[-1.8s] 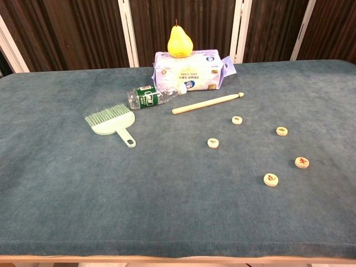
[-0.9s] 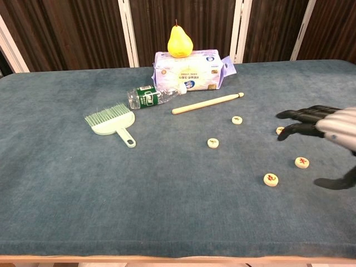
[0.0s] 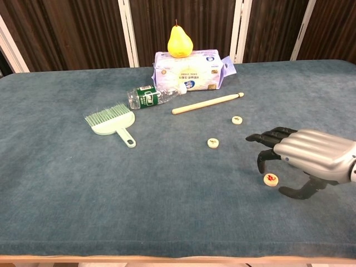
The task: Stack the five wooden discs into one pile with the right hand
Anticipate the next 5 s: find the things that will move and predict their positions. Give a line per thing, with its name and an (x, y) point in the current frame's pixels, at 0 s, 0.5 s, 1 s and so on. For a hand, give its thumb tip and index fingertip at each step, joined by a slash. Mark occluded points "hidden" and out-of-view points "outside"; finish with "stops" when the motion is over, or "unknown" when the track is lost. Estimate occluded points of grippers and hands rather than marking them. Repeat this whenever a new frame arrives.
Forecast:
wooden disc with red character: (271, 180) (271, 180) (271, 177) (296, 156) (303, 155) (302, 159) (303, 159) (303, 159) (303, 159) hidden hidden
right robot hand: (280, 190)/(261, 172) (277, 187)/(264, 175) (276, 184)/(265, 173) (300, 163)/(290, 152) (306, 161)/(296, 151) (306, 165)/(296, 155) (309, 166)/(290, 149) (272, 145)/(256, 128) (229, 137)/(217, 121) (220, 144)/(212, 133) (216, 148)/(210, 138)

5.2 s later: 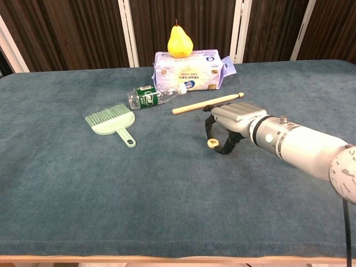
wooden disc with black character: (213, 144) (215, 140) (278, 142) (303, 148) (306, 153) (305, 155) stops
right robot hand: (216, 148)/(210, 139) (217, 145)/(212, 135) (281, 148)/(273, 136) (307, 154)/(298, 143) (312, 159)/(302, 148) (315, 162)/(300, 147) (318, 169)/(299, 151) (319, 168)/(300, 150) (313, 133)/(299, 117) (289, 127)/(280, 115) (285, 137)/(278, 127)

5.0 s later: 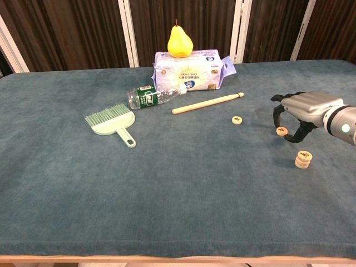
wooden disc with black character: (282, 131) (283, 132) (284, 128) (300, 140) (309, 151) (308, 153) stops
right robot hand: (285, 137)/(278, 127) (285, 137)/(280, 129) (287, 133)/(280, 124) (304, 146)/(295, 135) (313, 156)/(303, 146) (313, 156)/(302, 144) (316, 140)/(300, 123) (283, 119)/(271, 103) (252, 116)/(244, 103) (242, 122)/(236, 113) (239, 124)/(235, 116)

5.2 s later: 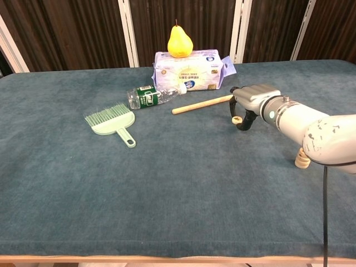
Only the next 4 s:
wooden disc with black character: (237, 120) (239, 122) (248, 121) (285, 131) (308, 141) (311, 148) stops
right robot hand: (238, 125)/(234, 116) (239, 127)/(235, 118) (249, 127)/(243, 117) (288, 138)/(278, 127) (311, 148)/(300, 137) (315, 154)/(304, 144) (319, 151)/(300, 134) (342, 139)/(327, 112) outside

